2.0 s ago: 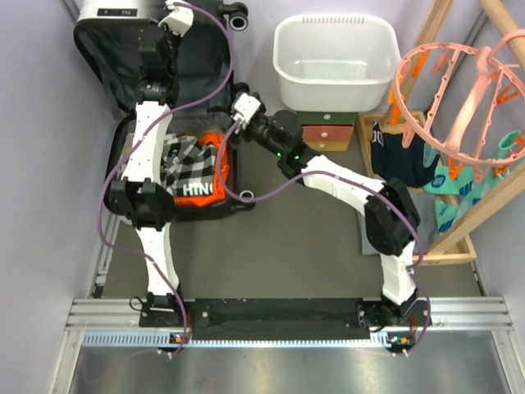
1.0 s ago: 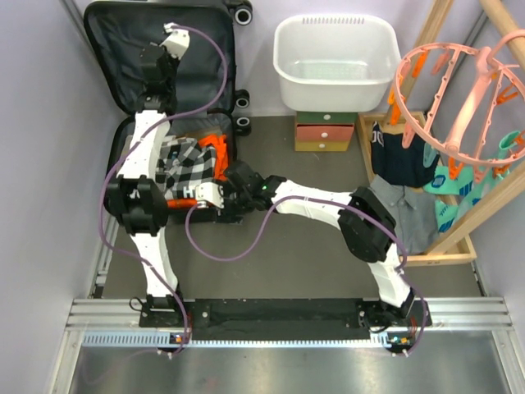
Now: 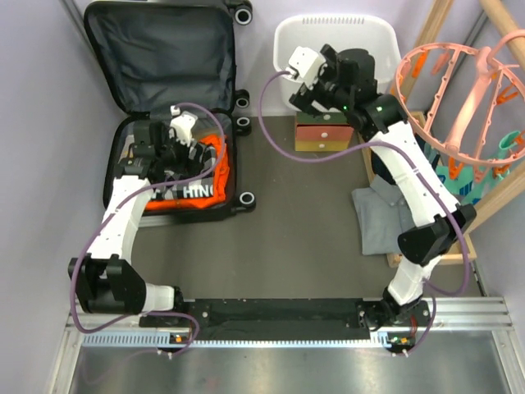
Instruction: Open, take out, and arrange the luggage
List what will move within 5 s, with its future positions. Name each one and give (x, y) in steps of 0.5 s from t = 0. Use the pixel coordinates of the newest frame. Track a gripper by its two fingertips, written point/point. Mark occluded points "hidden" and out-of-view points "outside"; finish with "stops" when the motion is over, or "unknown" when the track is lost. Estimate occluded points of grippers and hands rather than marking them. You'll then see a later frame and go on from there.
white plastic basket: (336, 63) (337, 62) (341, 72) (314, 89) (293, 134) (291, 186) (286, 214) (286, 241) (293, 247) stops
robot's left gripper: (180, 154)/(204, 165) (180, 160)/(203, 171) (178, 160)/(201, 172) (175, 164)/(199, 175) (166, 165)/(191, 175) (162, 165)/(188, 174) (161, 164)/(187, 173) (162, 163)/(187, 172) (158, 163)/(184, 171) (124, 182)/(148, 177) (111, 181)/(131, 173)
robot's right gripper: (304, 100)/(323, 69) (311, 103)/(324, 73) (315, 107)/(316, 102) (294, 132)/(294, 127) (273, 179)/(273, 175) (278, 241)/(278, 236) (265, 266)/(265, 261) (275, 294)/(275, 288) (285, 307)/(285, 290) (235, 229)/(251, 198) (196, 161)/(211, 156)

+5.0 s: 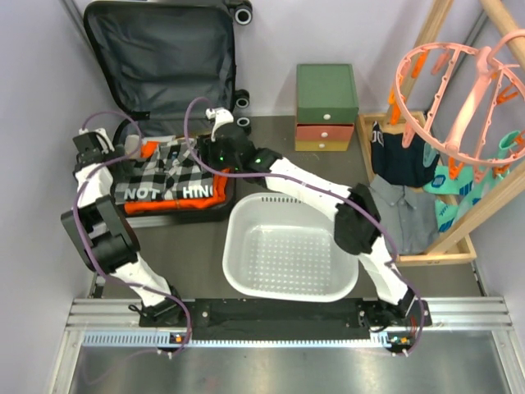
black and white checked shirt: (167, 169) (167, 169) (167, 169) (167, 170) (165, 172) (171, 175) (176, 178) (178, 179) (179, 179) (180, 179) (187, 178)
robot's left gripper: (111, 181)/(131, 173) (124, 183)/(138, 178) (135, 181)/(135, 181) (138, 179)/(138, 179) (138, 172)/(138, 172) (139, 172)/(140, 172) (131, 185)/(144, 181) (131, 189)/(143, 187) (142, 190)/(154, 188) (142, 190)/(154, 188) (144, 186)/(159, 184)
robot's right gripper: (196, 161)/(211, 156) (199, 168)/(212, 168) (202, 172)/(214, 171) (199, 174)/(202, 174) (199, 168)/(199, 168) (198, 150)/(199, 149) (211, 170)/(211, 170) (212, 177)/(225, 176) (202, 177)/(216, 176) (208, 179)/(209, 179) (215, 168)/(217, 168)

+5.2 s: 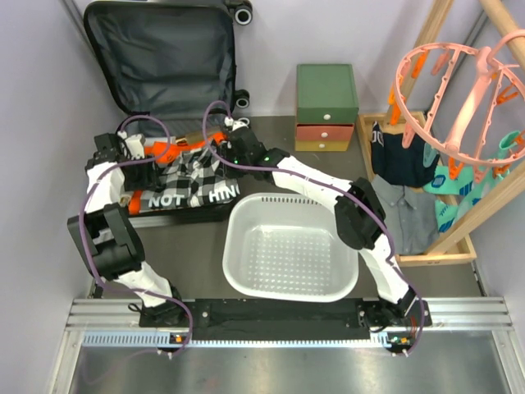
black and white checked shirt: (189, 178) (190, 178) (190, 177) (192, 176) (194, 174) (199, 174) (204, 175) (206, 174) (214, 171) (242, 187) (280, 229)
robot's left gripper: (146, 188)/(161, 185) (142, 187)/(159, 184) (159, 187)/(165, 186) (166, 183)/(166, 183) (164, 169)/(164, 169) (170, 172)/(170, 172) (173, 178)/(173, 178) (174, 177)/(174, 177) (173, 163)/(173, 163) (210, 169)/(210, 169) (249, 231)/(249, 231)
robot's right gripper: (218, 172)/(220, 172) (220, 173)/(222, 173) (220, 174)/(222, 173) (220, 173)/(222, 173) (222, 165)/(224, 164) (226, 166)/(229, 165) (237, 171)/(247, 170) (240, 174)/(240, 174) (243, 165)/(244, 165) (272, 164)/(273, 164) (315, 231)/(315, 231)

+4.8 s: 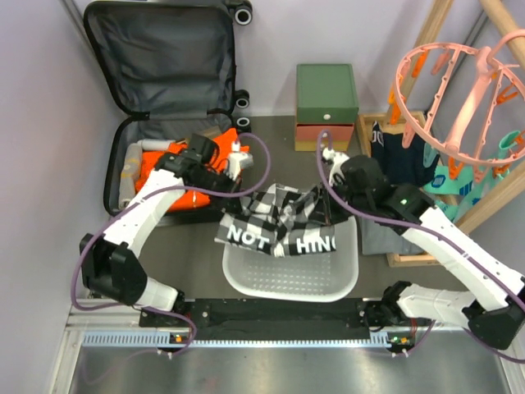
white plastic basket: (290, 247) (283, 250) (279, 250) (276, 249) (280, 241) (295, 221) (303, 235) (304, 236) (309, 225) (310, 205) (310, 203)
black and white checked shirt: (277, 222) (285, 245) (282, 248) (278, 253) (282, 244) (295, 219) (301, 242) (301, 243) (306, 232) (309, 212) (309, 209)
robot's left gripper: (244, 214)/(244, 214) (248, 240)/(248, 240) (242, 229)/(249, 236) (231, 205)/(235, 209) (231, 203)/(232, 204) (253, 189)/(254, 190) (251, 185)/(254, 187) (218, 171)/(223, 174) (191, 162)/(198, 165) (183, 161)/(190, 163) (137, 163)/(157, 162)
robot's right gripper: (311, 215)/(311, 215) (319, 240)/(320, 240) (310, 238)/(321, 235) (317, 221)/(326, 217) (326, 211)/(331, 210) (331, 192)/(337, 191) (329, 202)/(335, 201) (272, 217)/(275, 215) (267, 204)/(267, 204) (271, 180)/(272, 180) (231, 148)/(243, 146)

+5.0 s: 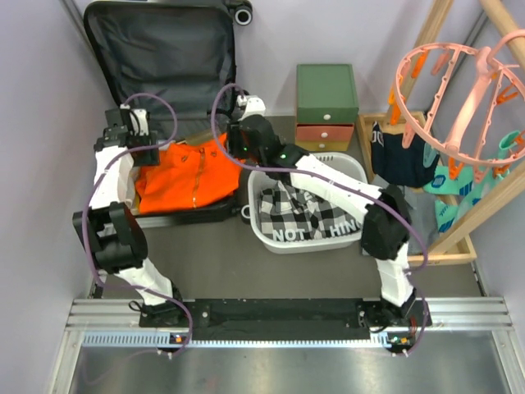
orange zippered garment: (189, 172) (188, 174) (185, 174) (175, 176) stops
robot's left gripper: (138, 163)/(157, 162) (142, 178)/(161, 175) (162, 176)/(162, 176) (148, 171)/(148, 171) (143, 174)/(143, 174) (132, 175)/(146, 172) (136, 188)/(152, 185) (140, 187)/(155, 184) (152, 183)/(153, 182) (132, 186)/(151, 185) (132, 185)/(153, 183)
robot's right gripper: (226, 144)/(239, 142) (224, 163)/(238, 160) (228, 162)/(229, 162) (188, 162)/(189, 162) (191, 163)/(192, 163) (197, 167)/(209, 163) (205, 166)/(219, 159) stops

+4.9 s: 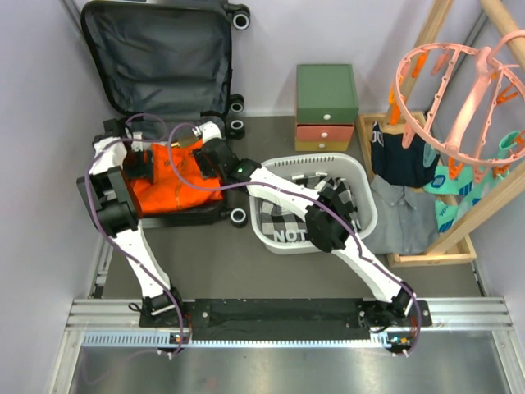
robot's left gripper: (130, 185)/(152, 184) (146, 184)/(155, 183) (152, 177)/(154, 177) (134, 168)/(136, 168) (130, 177)/(133, 176) (142, 192)/(144, 192) (152, 196)/(155, 196) (147, 199)/(159, 197) (148, 199)/(162, 196) (161, 194)/(162, 194) (155, 169)/(157, 168)
robot's right gripper: (203, 167)/(218, 160) (203, 167)/(218, 160) (202, 167)/(217, 160) (198, 168)/(215, 162) (198, 170)/(217, 162) (206, 175)/(223, 166) (213, 174)/(230, 165) (209, 174)/(229, 165) (208, 181)/(219, 174) (211, 183)/(213, 182) (205, 162)/(207, 161)

